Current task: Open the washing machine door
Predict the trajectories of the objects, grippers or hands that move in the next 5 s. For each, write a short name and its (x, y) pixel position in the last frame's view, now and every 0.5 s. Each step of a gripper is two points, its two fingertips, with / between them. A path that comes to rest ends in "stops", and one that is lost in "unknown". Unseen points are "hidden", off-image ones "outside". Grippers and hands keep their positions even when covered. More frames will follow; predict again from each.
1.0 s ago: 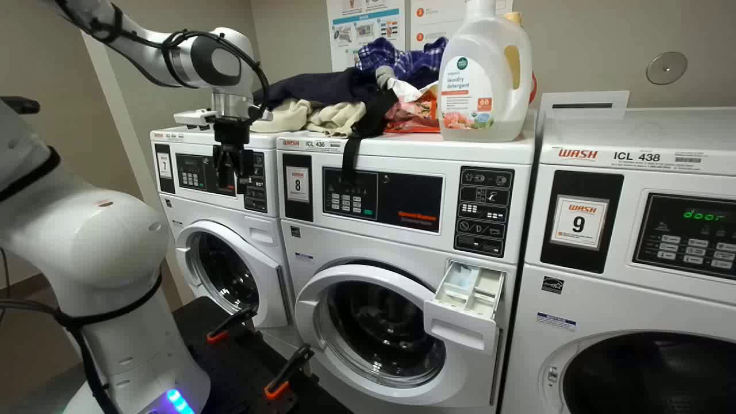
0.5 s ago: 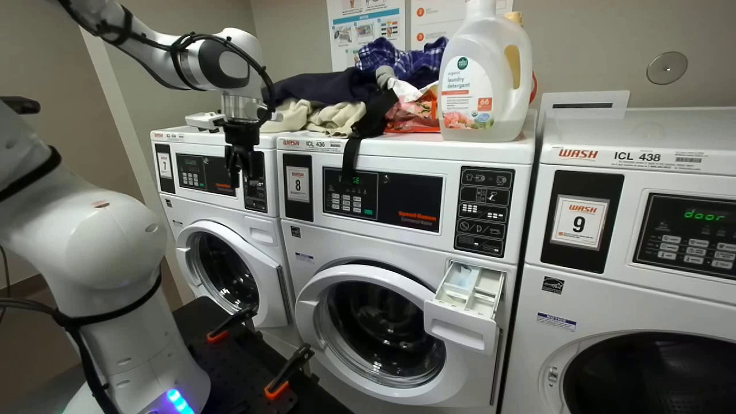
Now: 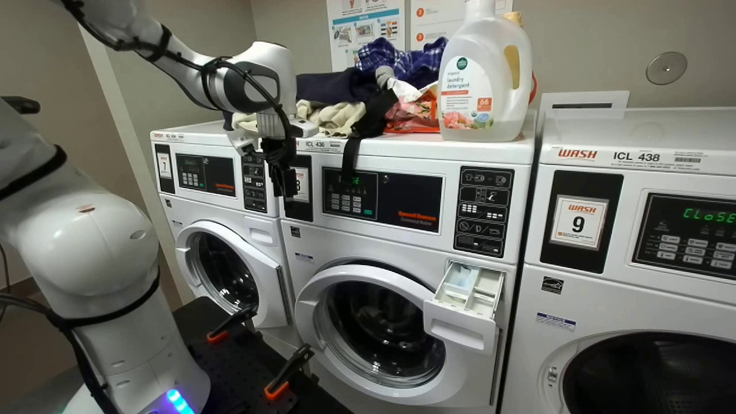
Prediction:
gripper: (289, 209)/(278, 196) (309, 229)/(303, 213) (327, 241)/(324, 223) (329, 256)/(330, 238) (331, 266)/(333, 245) (330, 269)/(332, 248) (330, 281)/(333, 259) (337, 289)/(341, 265) (339, 299)/(343, 276) (336, 301)/(343, 278) (329, 306)/(339, 286)

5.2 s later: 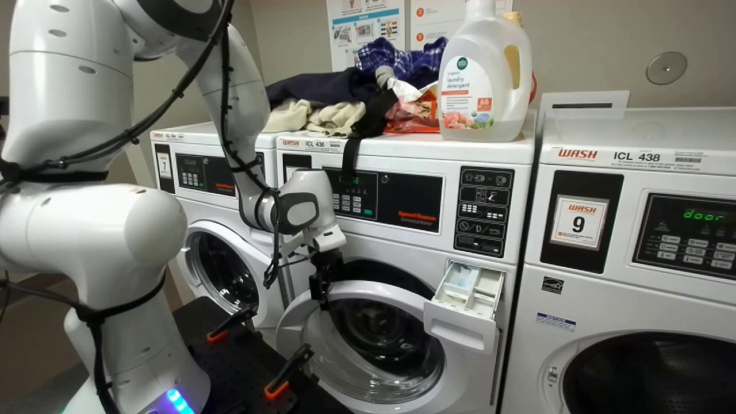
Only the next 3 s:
gripper: (327, 308)/(339, 289) (323, 313)/(339, 297) (316, 311)/(335, 298) (312, 298)/(331, 285) (303, 284)/(321, 269) (289, 248)/(307, 234) (268, 213)/(288, 198)

